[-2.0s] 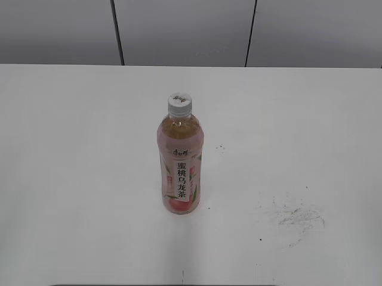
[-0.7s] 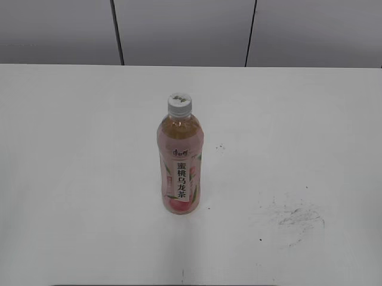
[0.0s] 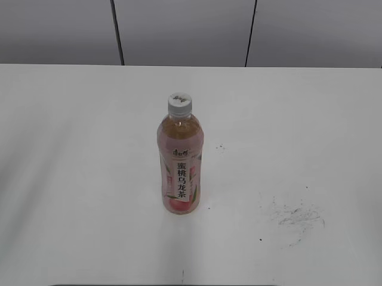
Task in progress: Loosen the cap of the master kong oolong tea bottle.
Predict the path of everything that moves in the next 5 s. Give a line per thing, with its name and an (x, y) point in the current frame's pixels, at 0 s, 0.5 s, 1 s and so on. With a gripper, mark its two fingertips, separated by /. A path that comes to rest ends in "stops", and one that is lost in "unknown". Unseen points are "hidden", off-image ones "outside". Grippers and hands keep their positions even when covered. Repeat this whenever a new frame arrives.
robot's left gripper: outside outside/(12, 23) (66, 68)/(90, 75) (106, 113)/(126, 127) (102, 128)/(125, 146) (108, 126)/(129, 145) (118, 134)/(138, 160) (152, 139)/(169, 166) (180, 133)/(197, 159) (190, 122)/(207, 148) (196, 120)/(214, 145)
robot's right gripper: outside outside outside outside outside outside outside outside (362, 134)/outside (235, 101)/(254, 78) (194, 84)/(215, 67)

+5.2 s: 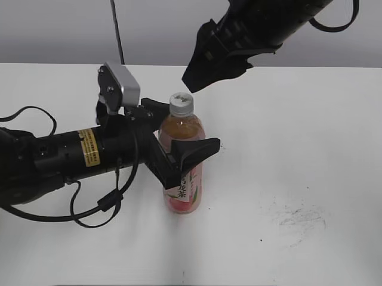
robot's left gripper: (197, 116)/(216, 140) (200, 137)/(216, 159) stops
robot's right gripper: (191, 85)/(213, 68) (191, 84)/(212, 67) (191, 84)/(212, 67) (200, 86)/(214, 72) (171, 92)/(194, 74) (159, 87)/(188, 77) (169, 113)/(195, 103) (176, 112)/(190, 103) (184, 114)/(184, 98) (187, 114)/(182, 97) (191, 112)/(177, 98)

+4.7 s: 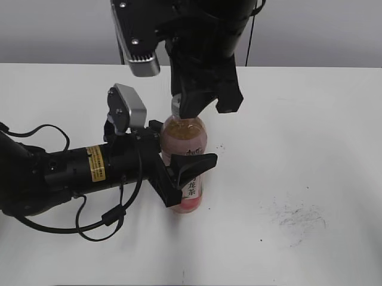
peach oolong tea bottle with white cap: (184, 156) (185, 156) (185, 157) (186, 158) (186, 158) (186, 159) (187, 159) (189, 160) stops
robot's left gripper: (203, 138)/(215, 156) (203, 139)/(216, 158) (204, 139)/(216, 158) (204, 139)/(216, 158) (204, 140)/(216, 159) (204, 141)/(216, 160) (205, 143)/(217, 163) (205, 143)/(216, 162) (206, 145)/(217, 165) stops
robot's right gripper: (188, 114)/(180, 97) (193, 110)/(175, 99) (193, 120)/(174, 92) (178, 113)/(200, 90) (177, 116)/(192, 107) (183, 120)/(186, 104) (193, 121)/(175, 108) (195, 121)/(174, 107) (184, 127)/(188, 95) (177, 110)/(199, 93) (178, 110)/(198, 97)

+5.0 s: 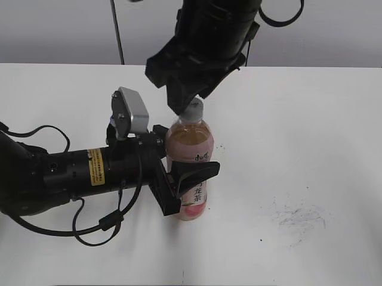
robot's right gripper: (178, 108)/(198, 95) (184, 114)/(196, 103) (192, 116)/(187, 100) (200, 112)/(179, 103) (204, 113)/(186, 96) (186, 123)/(196, 91) (174, 112)/(208, 100) (181, 107)/(207, 103) (184, 109)/(200, 102) (192, 114)/(190, 97) (201, 110)/(181, 100)

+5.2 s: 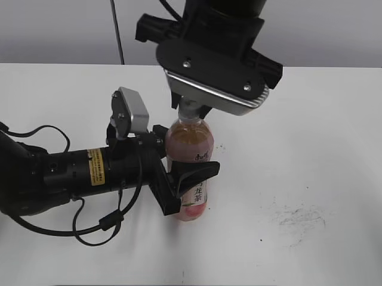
robot's right gripper: (201, 109)/(180, 102) (198, 119)/(177, 95) (185, 111)/(204, 93) (174, 108)/(200, 103) (181, 109)/(197, 102) (187, 106)/(185, 101) (190, 111)/(180, 98) (173, 119)/(179, 93) (180, 117)/(202, 104) (184, 117)/(197, 106) (188, 122)/(185, 105)

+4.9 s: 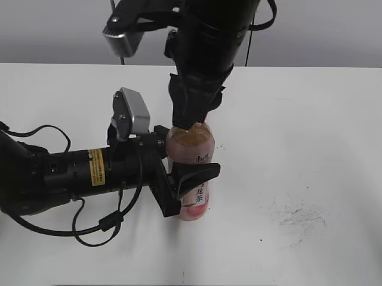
robot's right gripper: (187, 121)/(189, 105) (189, 123)/(176, 108) (186, 130)/(176, 103) (165, 120)/(188, 101) (179, 108)/(206, 96) (172, 103)/(195, 94) (176, 106)/(200, 96) (179, 108)/(196, 100) (173, 111)/(196, 99) (184, 125)/(204, 113) (183, 113)/(202, 103)

